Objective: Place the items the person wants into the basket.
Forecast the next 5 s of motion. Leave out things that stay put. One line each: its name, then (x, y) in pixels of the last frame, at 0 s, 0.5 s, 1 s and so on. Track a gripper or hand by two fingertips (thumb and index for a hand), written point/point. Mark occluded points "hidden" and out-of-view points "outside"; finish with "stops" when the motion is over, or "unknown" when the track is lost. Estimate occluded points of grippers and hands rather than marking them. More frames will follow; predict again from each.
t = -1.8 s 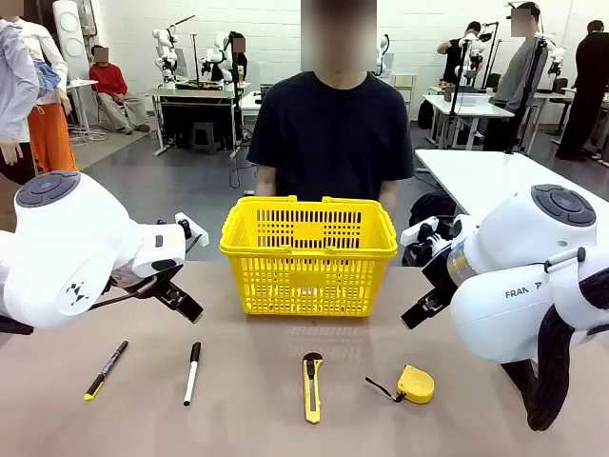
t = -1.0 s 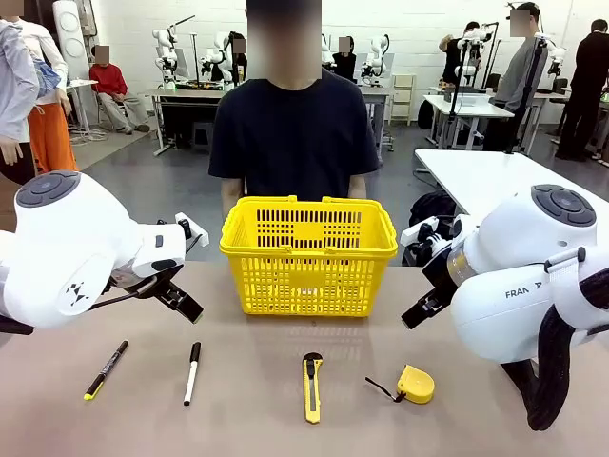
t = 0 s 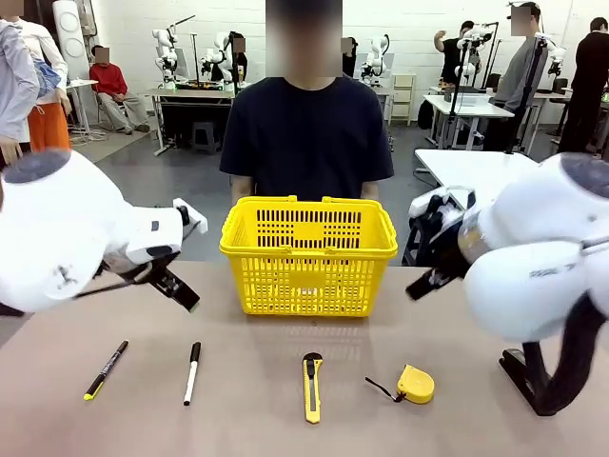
hand on the left: outside outside outside outside outside outside outside outside (303, 163)/(300, 177) (304, 259)/(304, 291) (301, 259)/(304, 291)
robot's left gripper: (191, 305)/(161, 282) (149, 200)/(114, 168) (146, 183)/(109, 151) (137, 193)/(119, 177) (9, 152)/(23, 160) outside stops
robot's right gripper: (446, 271)/(411, 291) (537, 193)/(488, 217) (542, 184)/(492, 210) (533, 198)/(510, 214) outside outside outside stops

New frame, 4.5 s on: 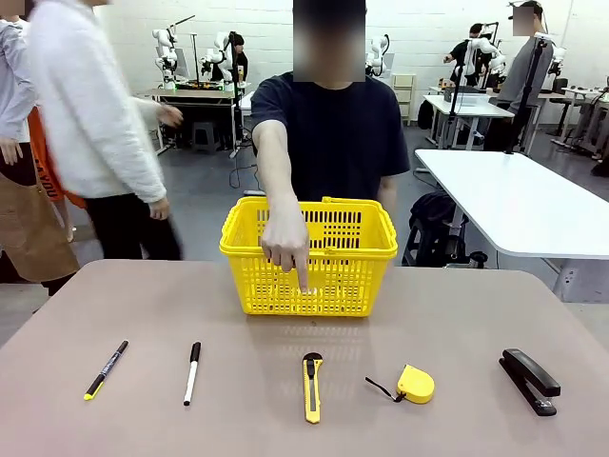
robot's left gripper: outside outside outside (126, 145)/(103, 147) (257, 257)/(200, 243) (268, 274)/(208, 258) (269, 272)/(209, 257) (321, 336)/(259, 319) (336, 371)/(278, 363) (334, 369)/(281, 365) (336, 371)/(287, 365)

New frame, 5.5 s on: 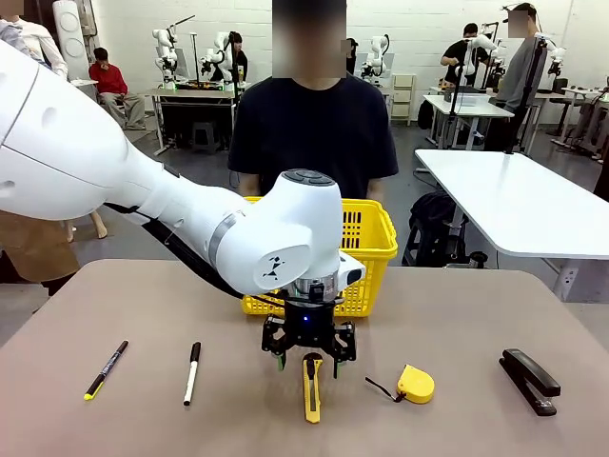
yellow utility knife: (312, 387) (312, 387) (312, 387) (312, 387) (312, 387) (306, 379) (282, 342) (259, 305) (236, 268) (237, 263) (239, 259)
robot's left gripper: (334, 373)/(284, 367) (335, 381)/(288, 371) (335, 386)/(288, 377) (318, 390)/(304, 387) (314, 384)/(309, 383) (317, 385)/(304, 382) (271, 333)/(257, 327) (245, 267)/(228, 261) (248, 269)/(231, 264) (250, 252)/(235, 246) (250, 252)/(235, 246)

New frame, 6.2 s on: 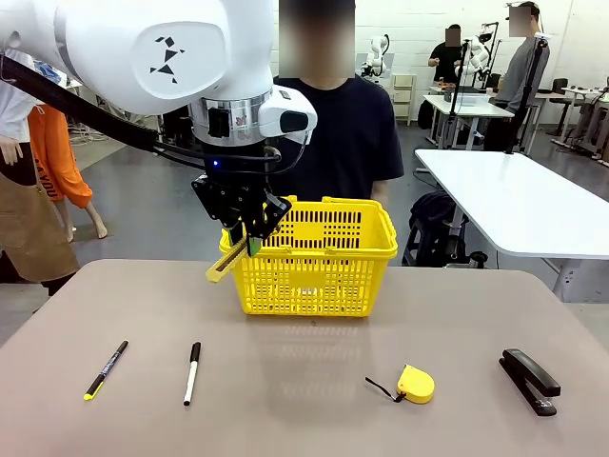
yellow utility knife: (242, 249) (271, 233) (289, 232) (296, 224) (297, 225) (298, 230) (299, 234) (303, 244) (304, 290) stops
robot's left gripper: (252, 251)/(238, 244) (277, 230)/(267, 224) (296, 233)/(288, 227) (302, 224)/(295, 219) (302, 225)/(295, 219) (294, 215)/(292, 208) (300, 238)/(299, 232) (306, 250)/(303, 237) (307, 247)/(303, 232) (306, 248)/(301, 228) (304, 229)/(294, 210)

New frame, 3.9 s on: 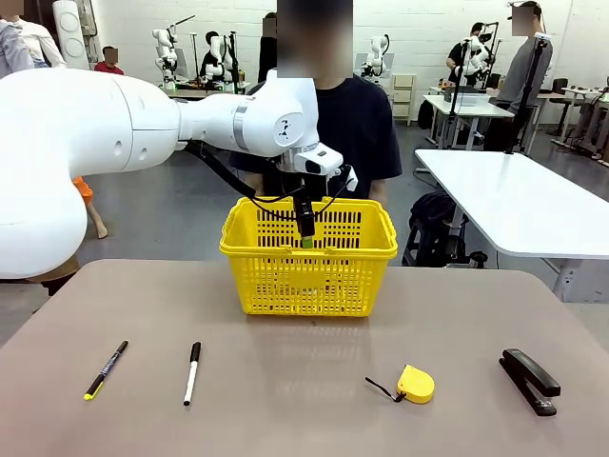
robot's left gripper: (307, 247)/(304, 234) (306, 248)/(301, 228) (306, 240)/(298, 220) (250, 185)/(232, 165) (163, 249)/(140, 221) (165, 254)/(142, 226) (165, 253)/(142, 225) (119, 222)/(102, 197) outside outside outside

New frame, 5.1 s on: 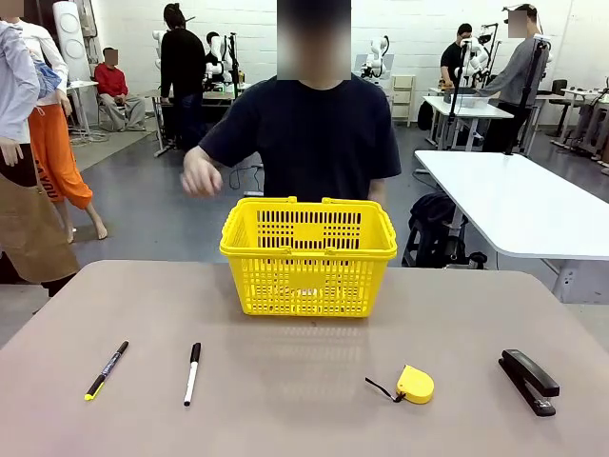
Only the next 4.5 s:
hand on the left: (220, 187)/(211, 195) (195, 265)/(186, 291) (197, 277)/(186, 306) (198, 276)/(188, 306) (205, 278)/(195, 308) (204, 275)/(193, 305) (205, 273)/(194, 304) (207, 274)/(195, 304) (206, 273)/(195, 304) (202, 274)/(192, 305)
robot's left gripper: outside outside outside (41, 200)/(52, 186) (173, 246)/(142, 232) (177, 308)/(138, 282) (180, 309)/(142, 284) (185, 321)/(143, 297) (193, 361)/(136, 352) (203, 365)/(149, 366)

